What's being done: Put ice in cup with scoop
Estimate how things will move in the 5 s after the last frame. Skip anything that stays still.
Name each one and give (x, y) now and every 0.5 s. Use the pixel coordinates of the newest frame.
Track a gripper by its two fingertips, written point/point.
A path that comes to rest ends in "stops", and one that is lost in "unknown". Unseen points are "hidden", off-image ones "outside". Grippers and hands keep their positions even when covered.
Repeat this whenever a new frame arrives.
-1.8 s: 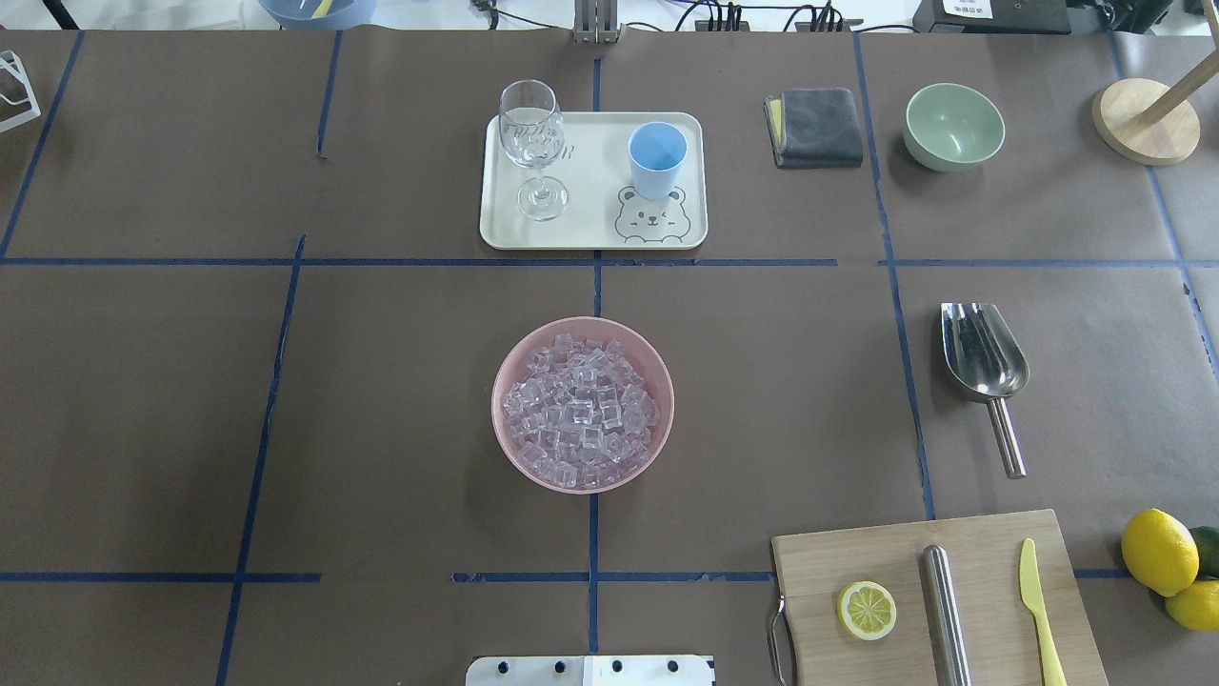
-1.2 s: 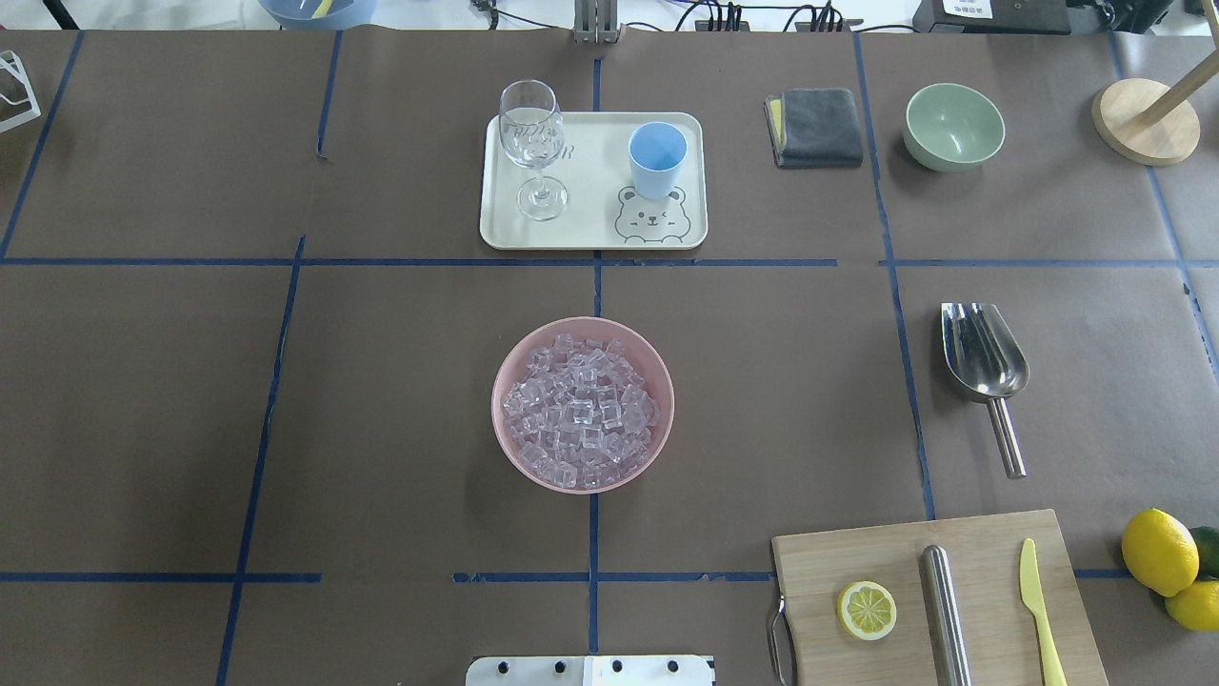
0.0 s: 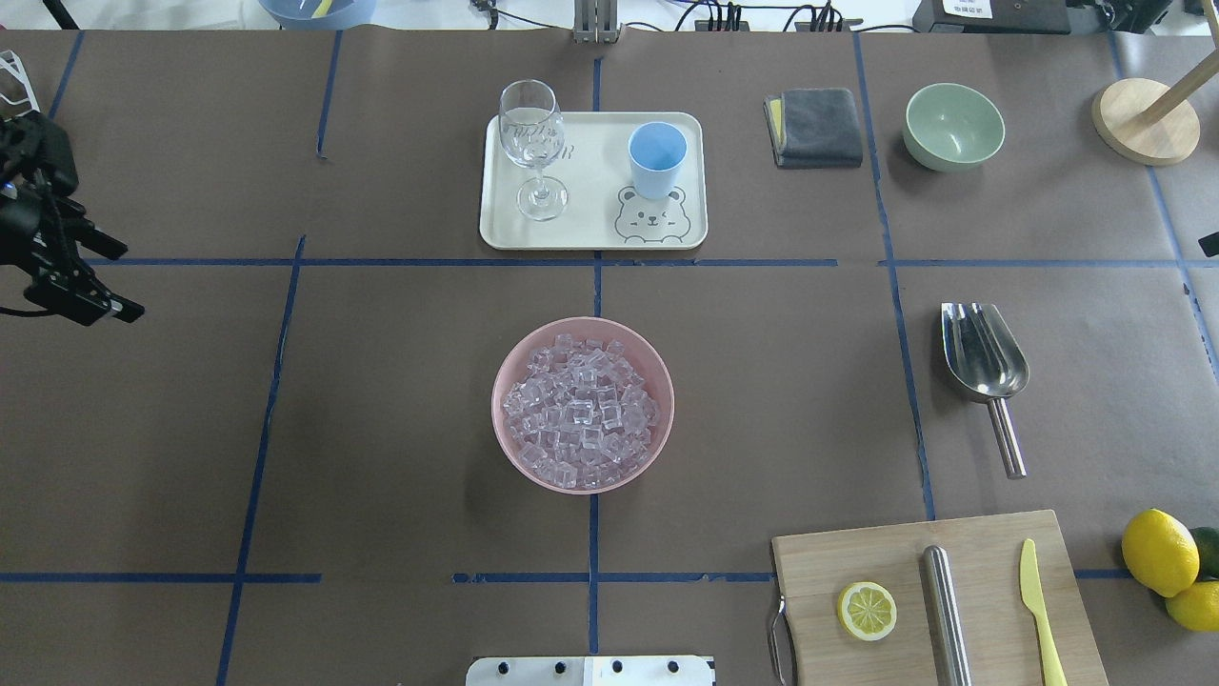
metal ice scoop: (987, 375) (987, 375) (987, 375) (987, 375) (987, 375) (987, 375) (987, 375) (978, 370) (955, 360) (887, 345) (780, 345)
robot's left gripper: (124, 261)/(138, 318) (321, 311)/(314, 379) (432, 368)/(426, 436) (459, 386)/(453, 455) (452, 389)/(446, 457) (446, 386)/(441, 453) (449, 386)/(444, 452) (450, 386)/(444, 453) (452, 385)/(447, 453) (463, 384)/(459, 451) (465, 379)/(460, 447)
robot's right gripper: (1199, 250)/outside (1150, 256)/(1207, 243) (1098, 299)/(1158, 288) (1008, 376)/(1081, 371) (984, 429)/(1059, 431) (961, 445)/(1033, 448) (956, 443)/(1013, 445) (980, 446)/(997, 445) (971, 430)/(987, 428) (921, 427)/(935, 420) (818, 422)/(831, 412)

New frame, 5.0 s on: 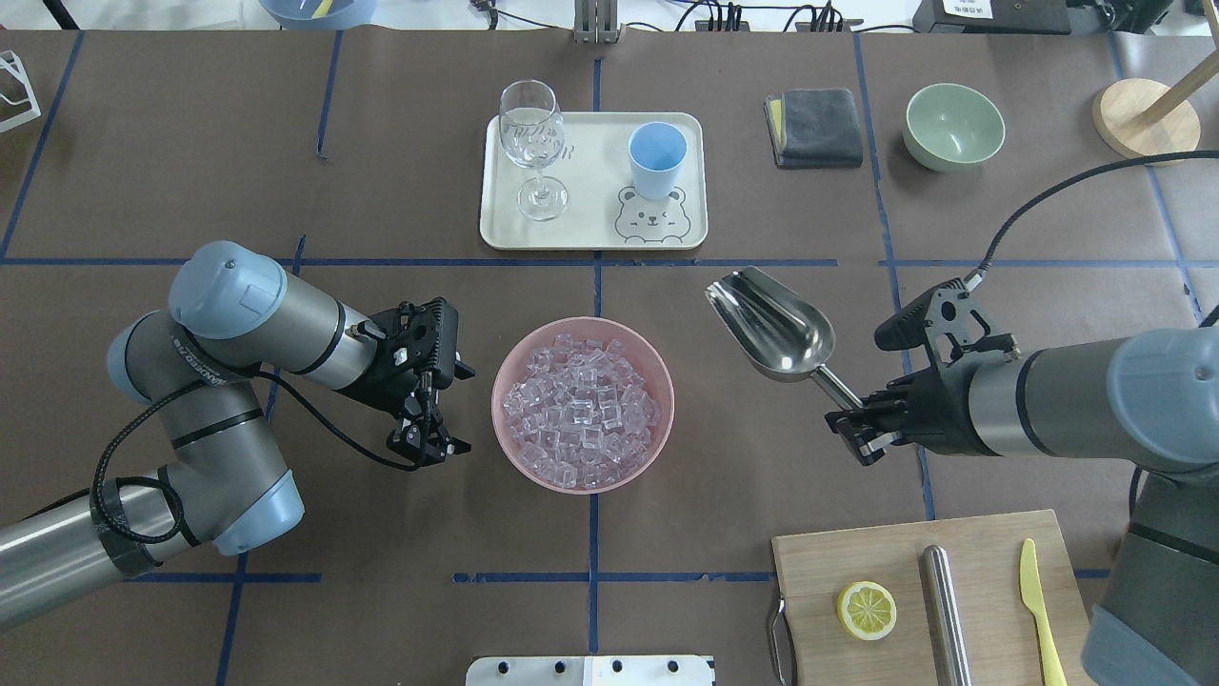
metal ice scoop: (785, 345) (725, 351) (686, 360) (687, 376) (687, 393) (688, 404) hidden hidden hidden (665, 393) hidden
robot's right gripper: (827, 423)/(840, 412) (769, 429)/(782, 418) (750, 432)/(763, 417) (768, 435)/(778, 417) (786, 435)/(794, 415) (771, 427)/(778, 406) (752, 406)/(759, 385) (745, 396)/(751, 375) (741, 404)/(745, 383) (733, 419)/(736, 397) (725, 431)/(728, 411)

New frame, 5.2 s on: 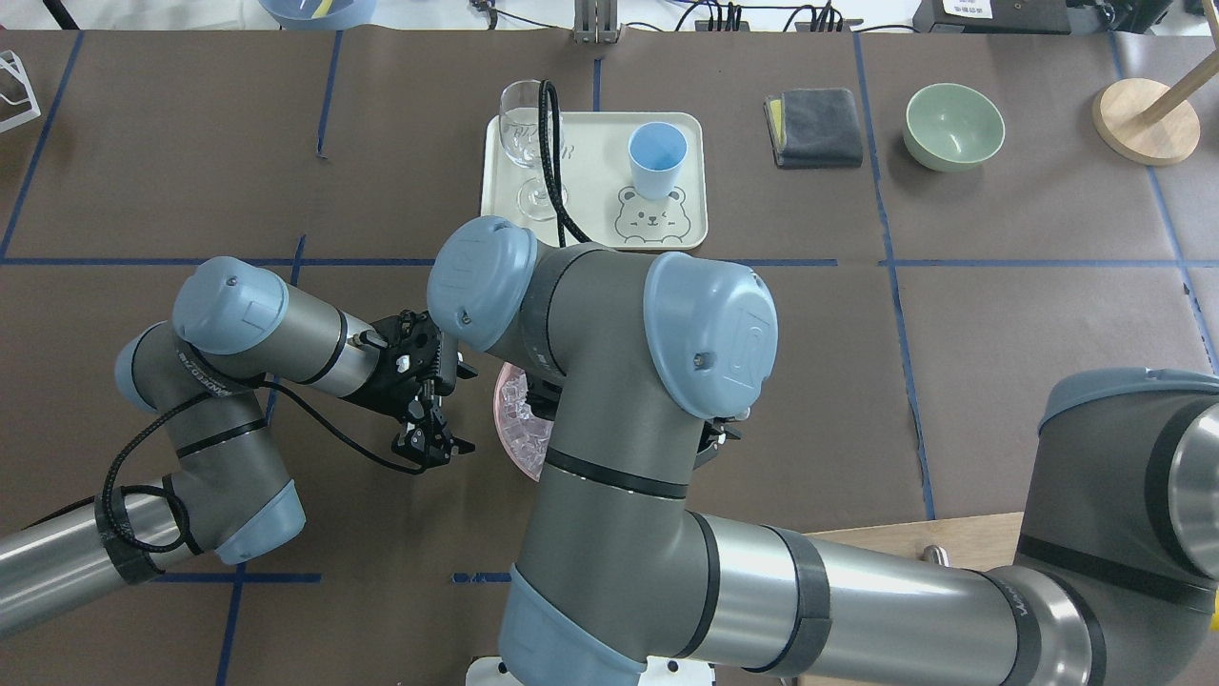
metal ice scoop: hidden hidden (649, 412) (650, 412) (651, 411) (650, 409) (647, 409) (644, 406) (642, 392) (640, 376) (642, 346)
clear ice cubes: hidden hidden (604, 408) (605, 408) (605, 406) (600, 401) (595, 398) (590, 392) (589, 370) (589, 347) (599, 309)
robot's right gripper: (729, 435)/(732, 415) (743, 441)/(746, 422) (743, 437)/(747, 419) (743, 439)/(747, 422) (742, 440)/(747, 423) (729, 443)/(735, 426) (723, 449)/(729, 433) (708, 447)/(715, 430) (713, 452)/(721, 436) (711, 453)/(721, 438) (707, 429)/(719, 415)

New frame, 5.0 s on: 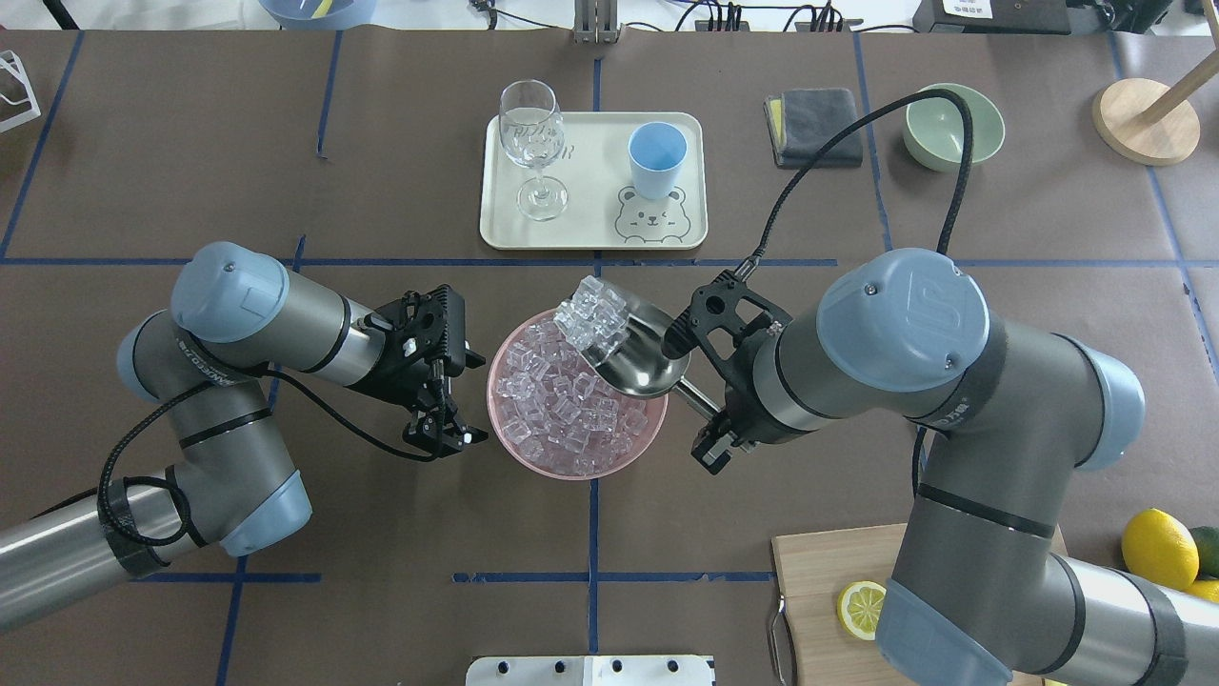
metal ice scoop: (638, 353) (693, 275) (715, 208) (717, 181) (709, 168) (707, 161) (708, 155) (705, 149) (701, 147) hidden hidden
clear ice cubes: (594, 316) (656, 230) (685, 168) (691, 148) (684, 145) (686, 146) (691, 144) (682, 142) (667, 144) (660, 146) (653, 149)
robot's left gripper: (475, 366)/(476, 434) (448, 343)/(452, 410) (428, 334)/(433, 400) stops
robot's right gripper: (706, 433)/(718, 420) (740, 361)/(755, 351) (749, 291)/(764, 283) (745, 257)/(760, 250) (746, 246)/(760, 238) (761, 240)/(775, 231) (763, 225)/(777, 215) (769, 219)/(782, 208) (768, 209)/(781, 198) (776, 197)/(787, 184) (800, 210)/(813, 197)

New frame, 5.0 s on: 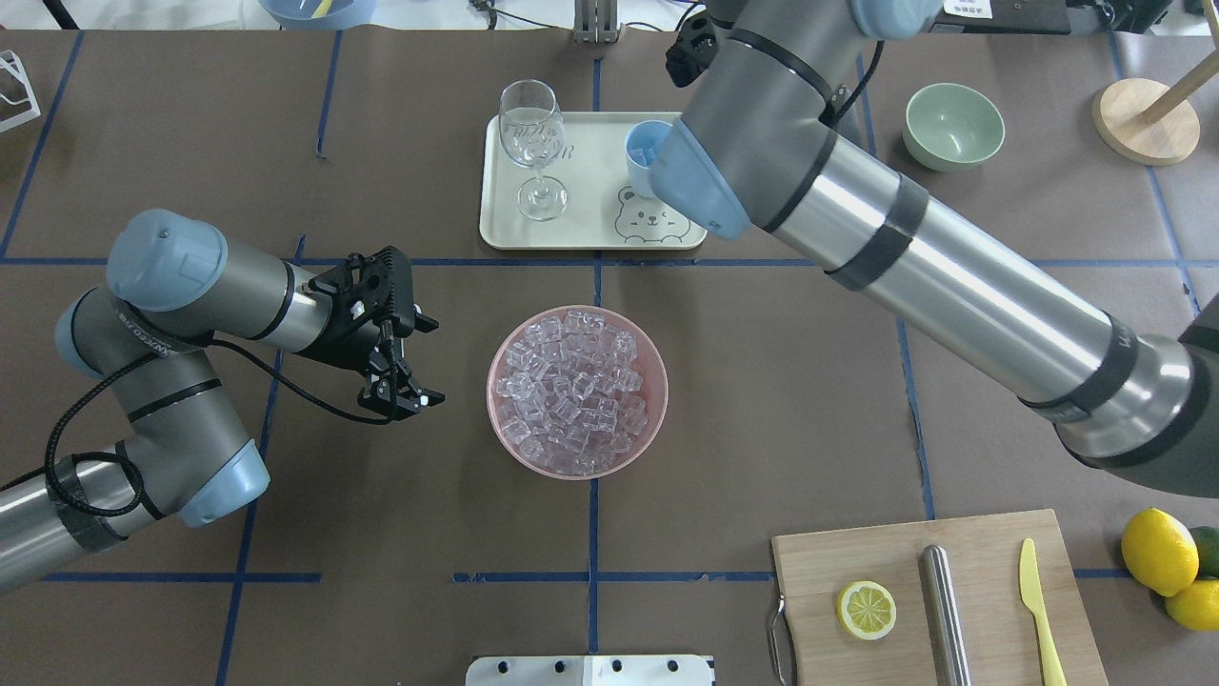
metal ice scoop: hidden (823, 185) (912, 216) (986, 302) (980, 349) (966, 351) stops
robot's left gripper: (430, 333)/(435, 399) (411, 313)/(418, 379) (341, 256)/(357, 319) (241, 232)/(272, 287) (86, 204)/(139, 249) (46, 202)/(103, 245) (43, 196)/(101, 241) (36, 193)/(96, 238) (26, 196)/(87, 240) outside outside
robot's right gripper: (795, 206)/(807, 194) (870, 257)/(886, 247) (948, 314)/(966, 310) (985, 384)/(1003, 384) (987, 433)/(1005, 432) (969, 431)/(986, 430) (964, 434)/(981, 434) (952, 434)/(987, 433) (950, 405)/(1026, 405) (1034, 337)/(1112, 346) (1150, 300)/outside

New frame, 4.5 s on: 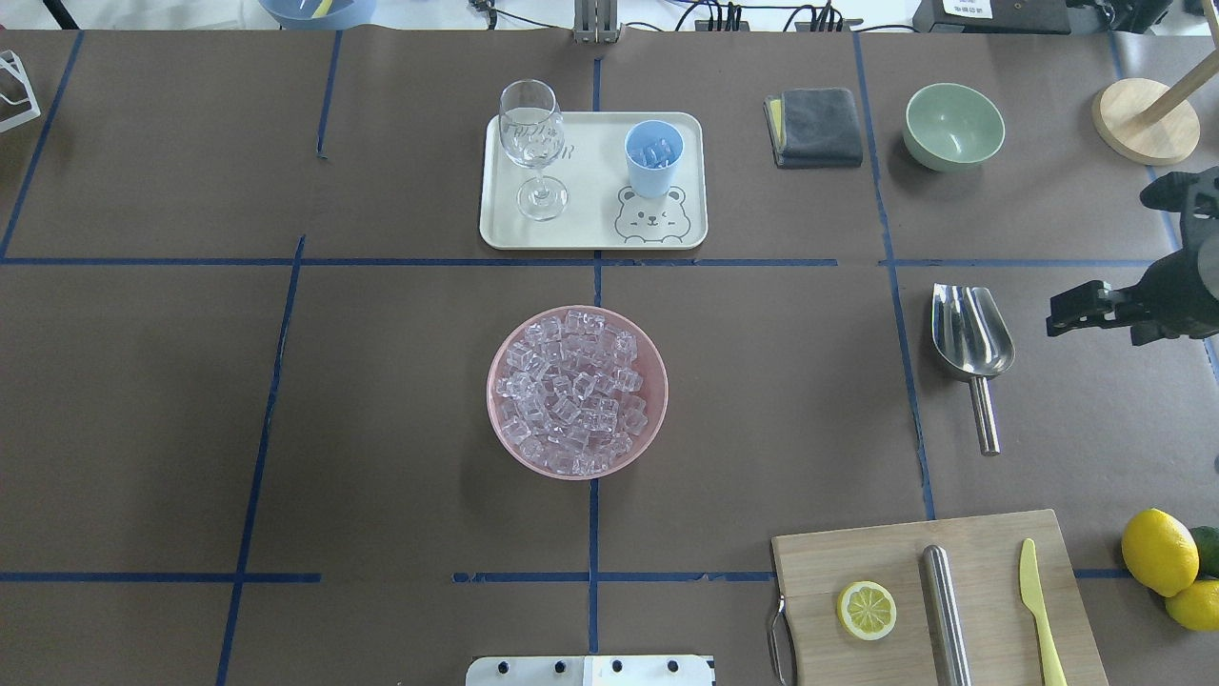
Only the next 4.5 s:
robot's right gripper: (1043, 332)/(1122, 341) (1162, 298)/outside outside (1216, 262)/outside outside outside stops

